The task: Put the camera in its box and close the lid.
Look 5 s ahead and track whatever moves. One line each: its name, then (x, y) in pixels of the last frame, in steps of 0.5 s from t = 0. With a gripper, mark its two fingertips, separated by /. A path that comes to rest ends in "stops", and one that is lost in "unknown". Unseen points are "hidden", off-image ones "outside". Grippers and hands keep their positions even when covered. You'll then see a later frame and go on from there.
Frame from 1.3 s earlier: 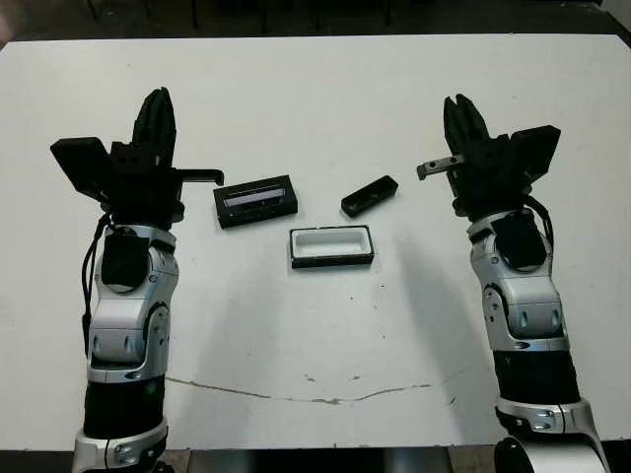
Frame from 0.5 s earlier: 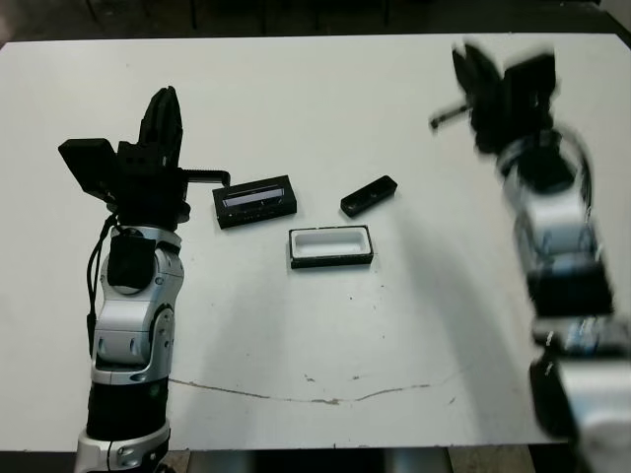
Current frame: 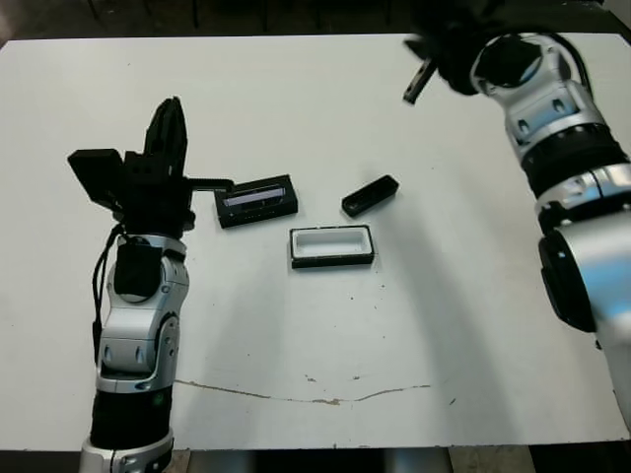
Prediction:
small black camera: (370, 196) (370, 196) (370, 196) (370, 196) (370, 196) (370, 196) (378, 204) (393, 214) (402, 224) (405, 232) (405, 233)
right gripper: (404, 41)/(413, 33) (385, 82)/(392, 74) (366, 123)/(370, 114) (347, 164)/(349, 155) (343, 173)/(345, 165) (340, 182)/(342, 174) (349, 190)/(350, 181) (369, 197)/(370, 190) (386, 210)/(387, 202) (400, 216)/(401, 208) (425, 209)/(426, 201)

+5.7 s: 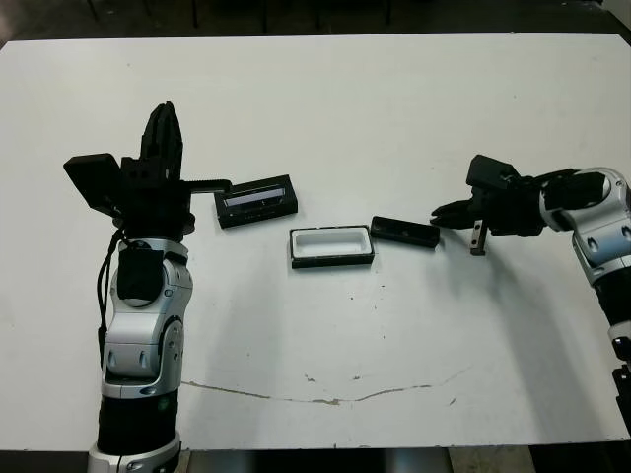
left gripper: (162, 104)/(170, 102) (162, 107)/(170, 105) (162, 107)/(170, 105) (161, 108)/(169, 106) (157, 112)/(164, 110) (153, 113)/(160, 111) stops
right gripper: (430, 222)/(432, 214) (425, 228)/(427, 220) (428, 237)/(429, 230) (440, 221)/(442, 213) (469, 146)/(475, 137) (450, 161)/(463, 141) (421, 212)/(442, 172) (412, 241)/(438, 187) (405, 253)/(430, 197) (406, 263)/(431, 208) (402, 271)/(428, 220)

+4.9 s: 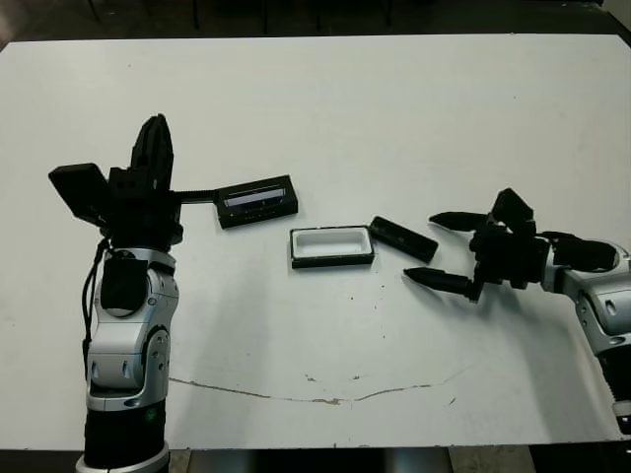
small black camera: (404, 239) (404, 239) (404, 239) (412, 199) (420, 158) (377, 163) (341, 210) (338, 231) (337, 240) (328, 240) (329, 238)
right gripper: (403, 271)/(429, 219) (397, 272)/(426, 224) (397, 253)/(416, 229) (409, 214)/(427, 190) (422, 175)/(438, 152) (385, 179)/(391, 150) (353, 222)/(351, 193) (348, 241)/(345, 214) (345, 250)/(343, 223) (338, 252)/(335, 225) (338, 252)/(333, 220)

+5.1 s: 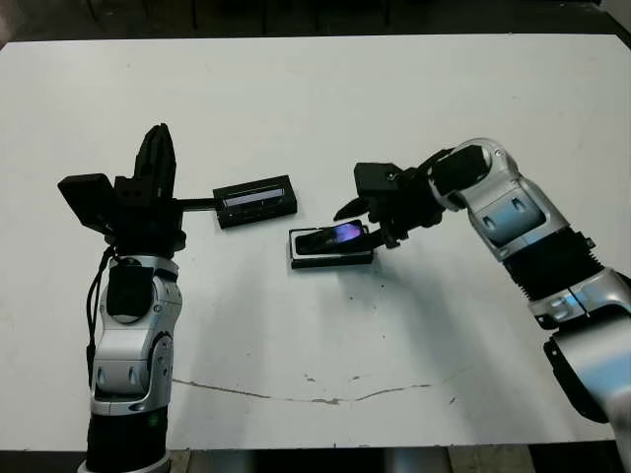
left gripper: (157, 126)/(164, 124) (157, 126)/(164, 124) (156, 126)/(163, 124) (138, 110)/(147, 108) (165, 85)/(181, 99) (218, 124)/(238, 164) (243, 147)/(258, 199) (242, 160)/(257, 208) (242, 168)/(260, 217) (243, 175)/(262, 223) (244, 182)/(264, 221)
right gripper: (338, 252)/(333, 219) (358, 225)/(351, 159) (361, 188)/(368, 110) (399, 129)/(437, 82) (433, 149)/(451, 132) (437, 165)/(443, 158) (437, 170)/(443, 163) (437, 175)/(443, 168) (441, 180)/(447, 173) (445, 184)/(451, 177) (446, 187)/(452, 180)

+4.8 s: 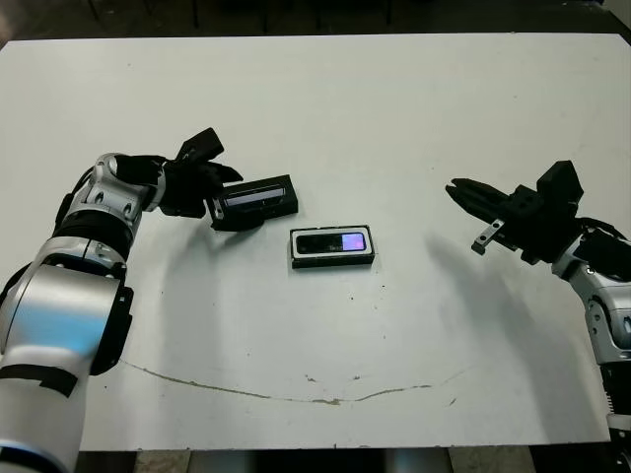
black box lid: (255, 201) (257, 200) (240, 188) (241, 197) (279, 225) (291, 236) (308, 236) (326, 239) (338, 245) stops
left gripper: (243, 179)/(264, 223) (246, 185)/(264, 219) (229, 177)/(246, 209) (231, 187)/(248, 218) (269, 212)/(284, 249) (282, 223)/(293, 263) (298, 221)/(309, 261) (316, 221)/(327, 262) (330, 224)/(339, 265) (332, 226)/(341, 269) (324, 225)/(328, 278)
right gripper: (446, 187)/(452, 180) (447, 187)/(453, 180) (440, 193)/(447, 186) (430, 201)/(436, 194) (433, 189)/(440, 183) (439, 178)/(446, 172) (439, 179)/(446, 173) (442, 180)/(450, 174) stops

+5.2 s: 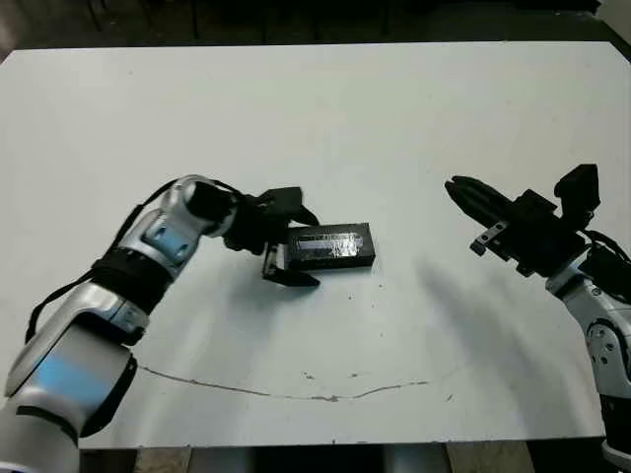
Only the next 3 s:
left gripper: (319, 225)/(320, 284) (244, 207)/(256, 267) (219, 194)/(237, 243) (269, 189)/(285, 208) (305, 195)/(318, 197) (320, 218)/(329, 220) (283, 195)/(289, 197)
right gripper: (445, 183)/(453, 177) (444, 186)/(451, 180) (441, 187)/(448, 182) (435, 185)/(442, 180) (431, 184)/(439, 179) stops

